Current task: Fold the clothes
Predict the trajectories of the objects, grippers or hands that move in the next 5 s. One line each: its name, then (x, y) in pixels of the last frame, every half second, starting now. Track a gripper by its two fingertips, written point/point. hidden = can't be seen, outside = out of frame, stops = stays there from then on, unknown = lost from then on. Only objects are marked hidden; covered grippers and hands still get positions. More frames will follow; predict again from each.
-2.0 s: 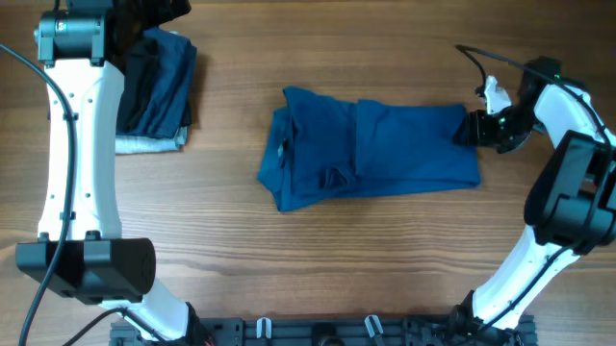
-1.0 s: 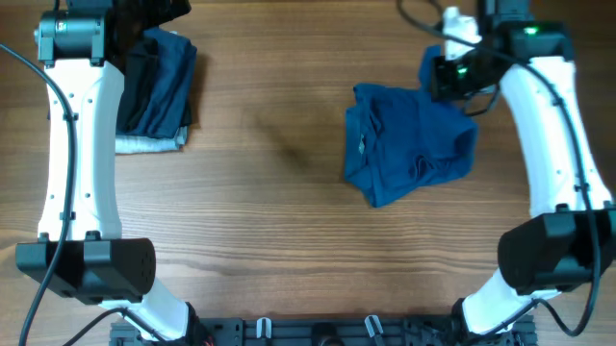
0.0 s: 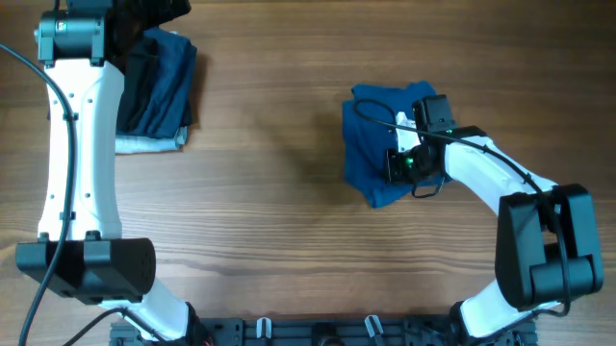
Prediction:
robot's right gripper: (383, 175)/(383, 175) (428, 90)/(428, 90) (418, 103)/(418, 103) (439, 168)/(439, 168) (445, 107)/(445, 107) (410, 141)/(410, 141) (422, 102)/(422, 102) (373, 74)/(373, 74) (340, 101)/(341, 101) (365, 144)/(365, 144) (364, 168)/(364, 168)

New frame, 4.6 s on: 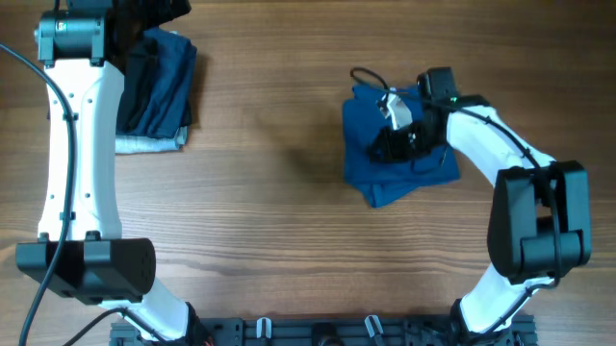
blue shirt: (398, 142) (398, 142) (398, 142) (398, 142) (399, 142) (400, 139) (398, 133) (396, 127) (396, 127) (395, 148) (382, 152)
robot's left gripper: (121, 4)/outside (121, 4)/outside (121, 4)/outside (232, 68)/(279, 62) (346, 152)/(388, 161) (348, 149)/(382, 151) (332, 142)/(374, 146) (330, 129)/(373, 132) (341, 104)/(384, 107) (341, 140)/(376, 146) (356, 147)/(358, 147)
robot's right gripper: (366, 155)/(367, 155) (388, 135)/(388, 135) (518, 117)/(566, 137) stops

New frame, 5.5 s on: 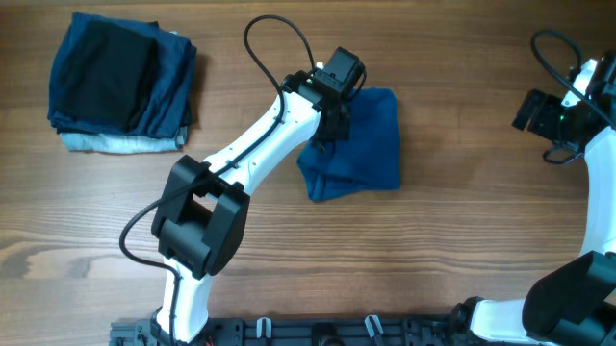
blue shirt: (354, 145) (352, 146) (349, 148) (348, 146) (348, 142) (347, 140) (347, 140) (347, 140) (346, 140) (338, 136) (333, 132)
robot's left gripper: (328, 124)/(330, 125) (311, 132)/(313, 132) (283, 149)/(319, 150) (286, 146)/(309, 145) (299, 141)/(306, 141) (284, 108)/(321, 109) (301, 150)/(337, 150) (290, 137)/(331, 136) (310, 148)/(322, 147) (307, 118)/(308, 118) (312, 121)/(324, 121)

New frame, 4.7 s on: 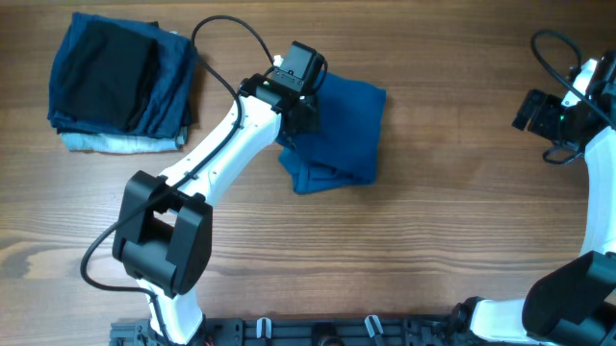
blue shirt: (334, 132) (332, 132) (331, 133) (332, 132) (350, 127) (351, 126) (357, 125) stops
robot's left gripper: (297, 114)/(302, 114) (295, 115)/(320, 114) (240, 89)/(264, 77) (226, 92)/(260, 71) (226, 92)/(260, 71) (226, 92)/(260, 71) (226, 92)/(260, 71) (226, 92)/(260, 71) (238, 78)/(269, 60) (303, 130)/(345, 132) (327, 131)/(329, 131)
robot's right gripper: (519, 114)/(567, 135) (519, 114)/(567, 135) (518, 101)/(564, 123) (348, 127)/(386, 125) (383, 128)/(393, 129) (400, 88)/(402, 88) (399, 103)/(400, 103) (393, 161)/(393, 161) (445, 129)/(457, 135) (468, 132)/(507, 154) (468, 132)/(507, 154)

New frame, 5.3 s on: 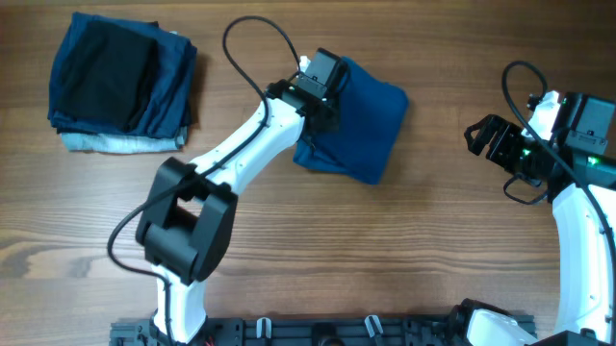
blue shirt: (353, 121) (282, 63) (169, 22) (116, 21) (119, 41) (123, 60) (123, 64) (119, 65) stops
robot's left gripper: (319, 112)/(320, 112) (264, 40)/(265, 39) outside outside (91, 12)/(92, 11) (68, 97)/(101, 63) (122, 96)/(122, 96) (66, 64)/(66, 64) (101, 21)/(102, 21) (191, 31)/(236, 13) (190, 31)/(235, 14)
robot's right gripper: (468, 132)/(507, 154) (468, 132)/(507, 154) (468, 132)/(507, 154) (468, 132)/(507, 154) (468, 132)/(507, 154) (468, 132)/(507, 154) (468, 132)/(507, 154) (468, 132)/(507, 154) (468, 132)/(507, 154) (468, 132)/(507, 154) (468, 99)/(526, 100)

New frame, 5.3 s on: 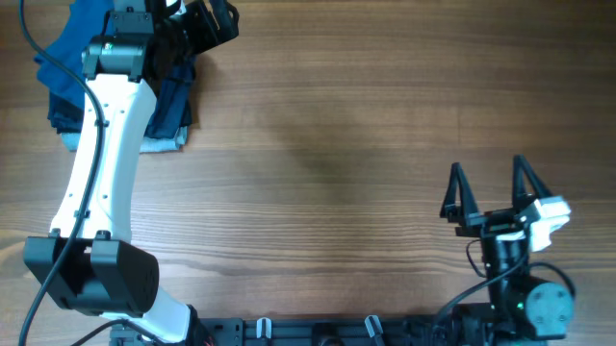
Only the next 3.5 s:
robot's left gripper: (190, 31)/(235, 14) (190, 31)/(235, 13) (190, 31)/(235, 13) (190, 31)/(235, 13) (155, 94)/(210, 79) (179, 177)/(223, 177) (177, 180)/(228, 189) (162, 181)/(216, 186)
robot's right gripper: (458, 164)/(515, 155) (435, 176)/(484, 172) (431, 181)/(486, 172) stops

